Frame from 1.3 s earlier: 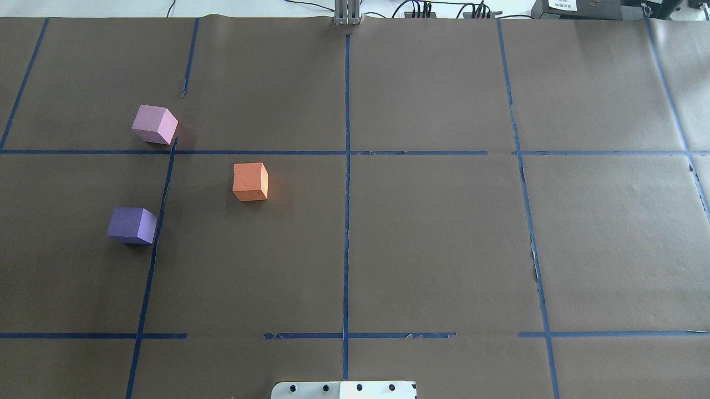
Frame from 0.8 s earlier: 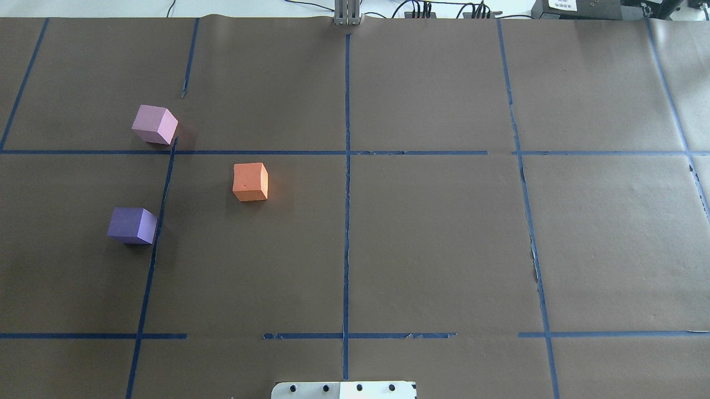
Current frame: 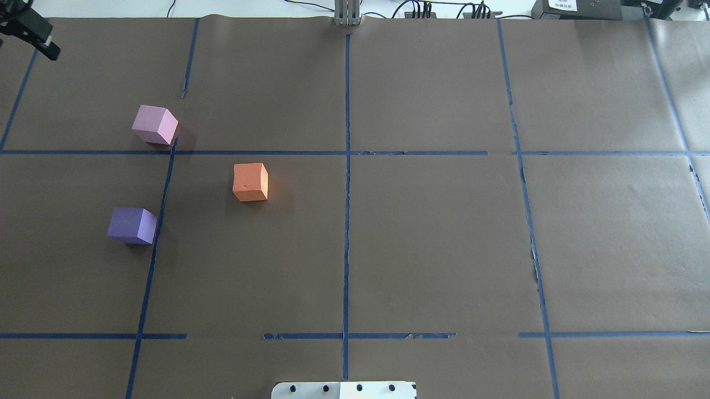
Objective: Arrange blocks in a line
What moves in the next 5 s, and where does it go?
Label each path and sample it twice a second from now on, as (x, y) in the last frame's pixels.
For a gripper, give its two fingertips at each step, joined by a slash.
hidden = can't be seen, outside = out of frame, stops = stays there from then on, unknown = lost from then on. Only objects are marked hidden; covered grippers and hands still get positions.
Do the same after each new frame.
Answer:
orange block: (251, 182) (251, 182) (251, 182) (251, 182) (251, 182) (251, 182) (250, 179) (248, 175) (246, 171) (215, 165) (169, 157)
robot's left gripper: (5, 49)/(57, 57) (138, 110)/(189, 112) (192, 141)/(239, 139) (216, 166)/(259, 163) (223, 171)/(265, 167) (230, 184)/(271, 181) (233, 187)/(273, 184) (233, 183)/(269, 180) (237, 170)/(262, 168) (218, 158)/(245, 157) (159, 148)/(183, 149)

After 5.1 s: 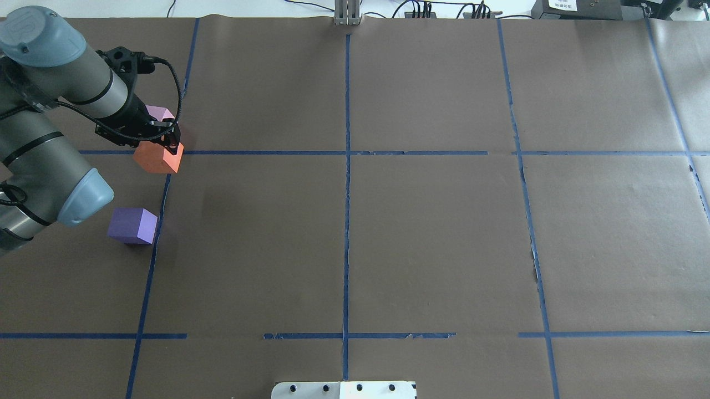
orange block: (159, 155) (153, 160) (148, 164) (143, 167) (141, 167) (138, 166) (142, 170) stops
robot's left gripper: (151, 151)/(175, 151) (140, 163)/(163, 162) (136, 166)/(159, 165) (136, 165)/(159, 165) (134, 164)/(156, 165) (130, 164)/(153, 165) (116, 161)/(156, 163) (106, 135)/(147, 137) (68, 93)/(112, 98) outside outside

